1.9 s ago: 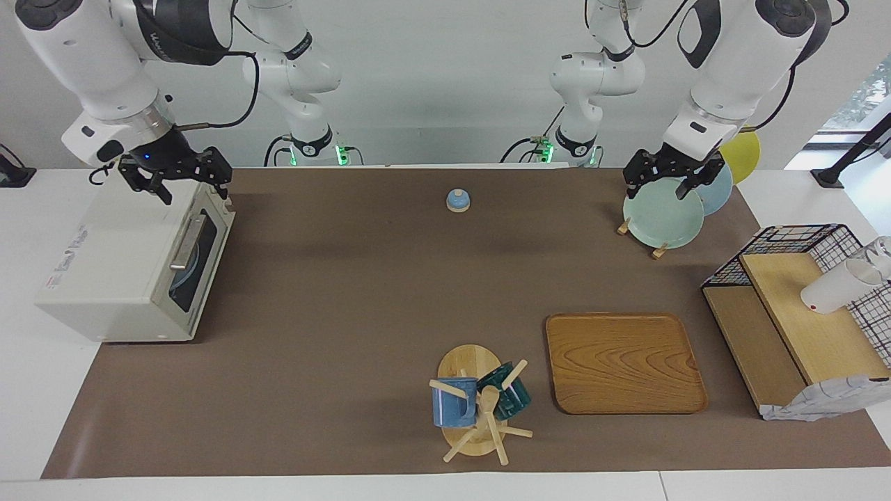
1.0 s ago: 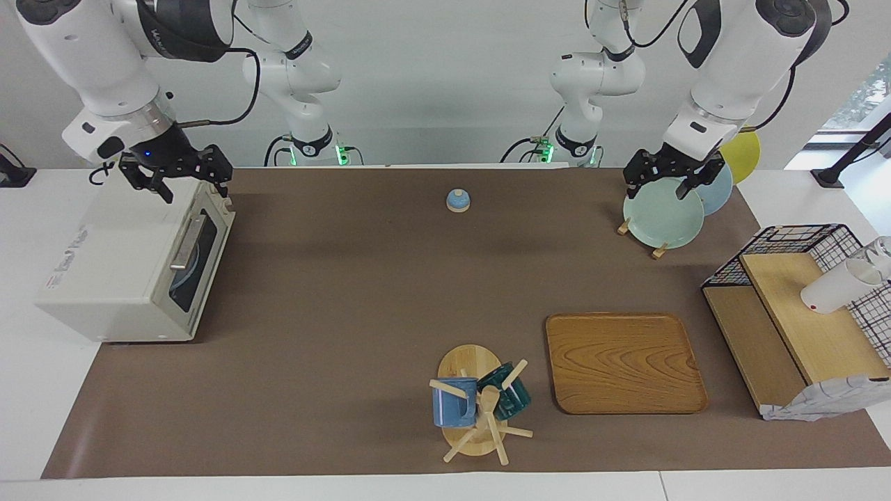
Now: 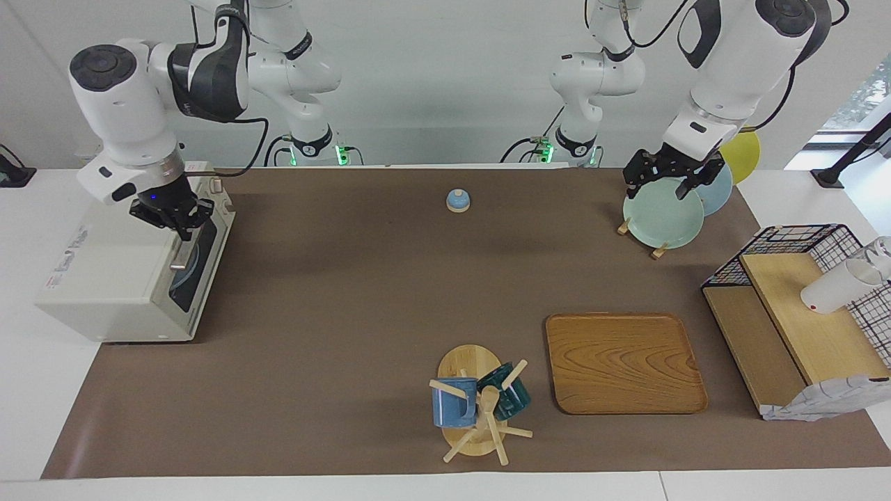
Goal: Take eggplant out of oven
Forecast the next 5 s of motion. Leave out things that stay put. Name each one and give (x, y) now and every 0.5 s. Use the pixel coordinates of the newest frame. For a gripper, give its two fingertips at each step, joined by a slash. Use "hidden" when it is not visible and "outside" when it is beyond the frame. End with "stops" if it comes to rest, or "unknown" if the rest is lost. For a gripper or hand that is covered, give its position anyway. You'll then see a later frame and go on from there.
toaster oven door: (200, 264) (200, 264) (200, 264) (212, 266) (225, 269) (239, 279) stops
robot's right gripper: (185, 237)/(186, 237) (187, 246)/(188, 246) (190, 247)/(190, 247) (233, 258)/(234, 258) (265, 277)/(265, 276) (281, 295)/(281, 295) (271, 295)/(272, 295) (214, 268)/(244, 269) (225, 270)/(250, 270) (224, 269)/(249, 269) (231, 270)/(235, 270)

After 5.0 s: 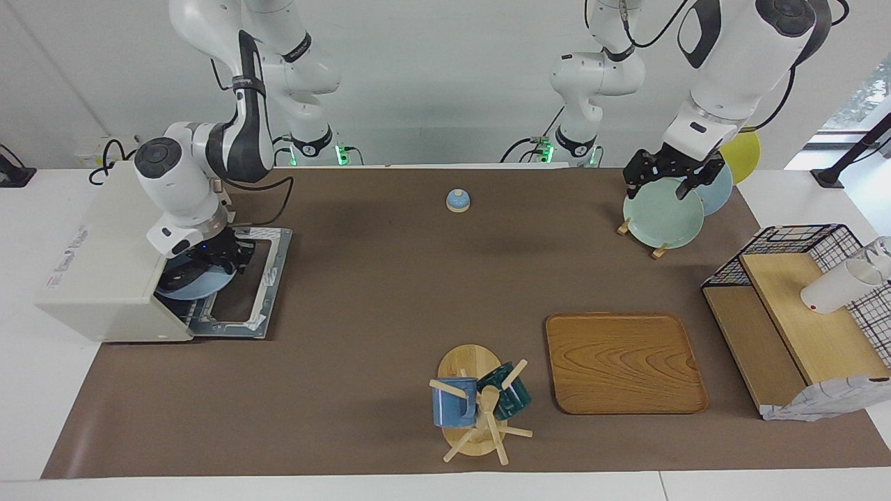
light blue plate: (195, 266) (238, 272) (362, 259) (439, 279) (460, 286) stops
dark purple eggplant: (188, 269) (232, 275) (351, 260) (427, 279) (446, 285) stops
robot's left gripper: (634, 195)/(679, 195) (634, 195)/(679, 195) (634, 195)/(679, 195) (634, 195)/(679, 195) (634, 195)/(679, 195) (634, 195)/(679, 195) (634, 195)/(679, 195) (632, 195)/(678, 195) (591, 199)/(636, 202) (482, 240)/(522, 246) (445, 267)/(481, 274)
robot's right gripper: (232, 271)/(236, 270) (274, 258)/(275, 257) (401, 246)/(402, 246) (483, 270)/(484, 270) (499, 277)/(500, 277) (474, 283)/(488, 282) (390, 276)/(391, 276) (315, 283)/(316, 283) (296, 279)/(296, 279) (283, 282)/(283, 282) (278, 277)/(278, 277)

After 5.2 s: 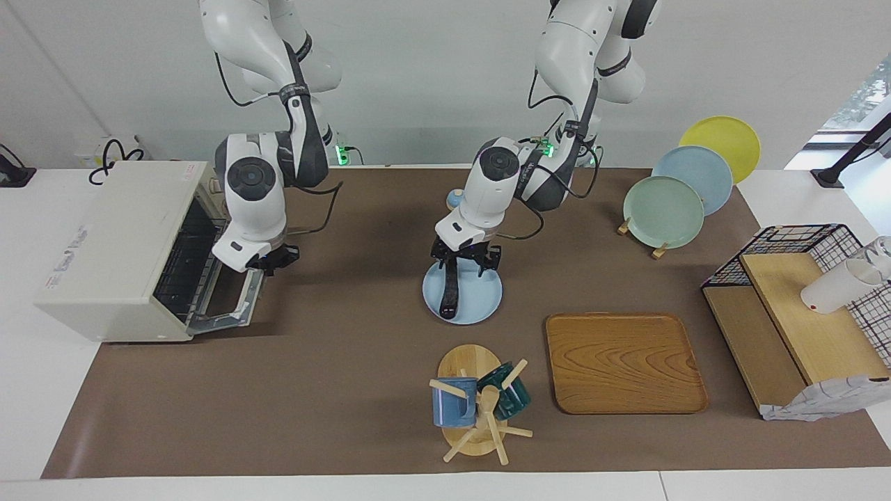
toaster oven door: (234, 274) (212, 266) (204, 265) stops
dark purple eggplant: (450, 287) (450, 287) (450, 287) (449, 286) (482, 290) (546, 299) (614, 333) (630, 353) stops
robot's left gripper: (442, 269)/(478, 275) (440, 272)/(476, 279) (435, 273)/(467, 278) (443, 277)/(456, 279) (448, 279)/(458, 280) (547, 288)/(558, 287) (618, 321)/(628, 318) (618, 338)/(637, 336) (636, 300)/(674, 298) (659, 211)/(703, 210) (658, 199)/(702, 197)
robot's right gripper: (268, 273)/(268, 273) (232, 258)/(233, 258) (191, 241)/(191, 241) (186, 219)/(188, 219) (200, 220)/(218, 217) (186, 219)/(234, 212) (184, 217)/(234, 211) (187, 211)/(237, 205) (177, 209)/(228, 204) (174, 208)/(224, 203) (175, 201)/(224, 200)

